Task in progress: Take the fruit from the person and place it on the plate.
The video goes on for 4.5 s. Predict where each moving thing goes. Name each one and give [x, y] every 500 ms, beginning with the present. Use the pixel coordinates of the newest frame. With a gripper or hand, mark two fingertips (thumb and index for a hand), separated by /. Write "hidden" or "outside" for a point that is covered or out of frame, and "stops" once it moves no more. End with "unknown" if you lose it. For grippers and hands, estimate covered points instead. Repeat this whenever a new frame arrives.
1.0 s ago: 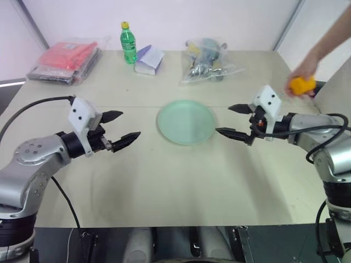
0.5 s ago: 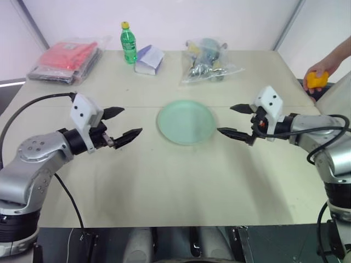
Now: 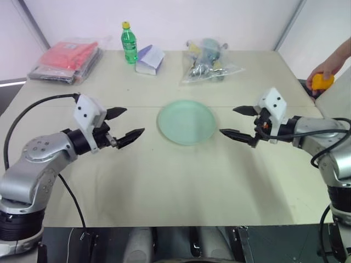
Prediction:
yellow bell pepper: [322, 82] [278, 66] [175, 82] [176, 79] [179, 81] [182, 80] [183, 80] [184, 78] [186, 76] [190, 116]
left gripper: [127, 109]/[145, 128] [131, 108]/[149, 127] [131, 108]/[149, 127] [135, 111]/[152, 130] [135, 109]/[152, 129] [135, 110]/[152, 129] [133, 112]/[151, 131] [131, 111]/[149, 130] [131, 109]/[150, 129] [123, 119]/[143, 138]
right gripper: [233, 110]/[219, 130] [237, 107]/[223, 128] [235, 110]/[221, 130] [214, 89]/[195, 95] [205, 84]/[185, 84] [194, 86]/[175, 87] [189, 81]/[171, 82] [188, 81]/[172, 82] [190, 79]/[174, 80] [192, 115]/[182, 123]
person's hand: [326, 78]/[309, 89] [285, 59]/[267, 71] [180, 77]/[162, 88] [182, 74]/[163, 87] [188, 76]/[167, 89] [190, 74]/[169, 88] [191, 75]/[169, 88] [193, 72]/[171, 87] [189, 57]/[166, 68] [305, 95]/[279, 91]

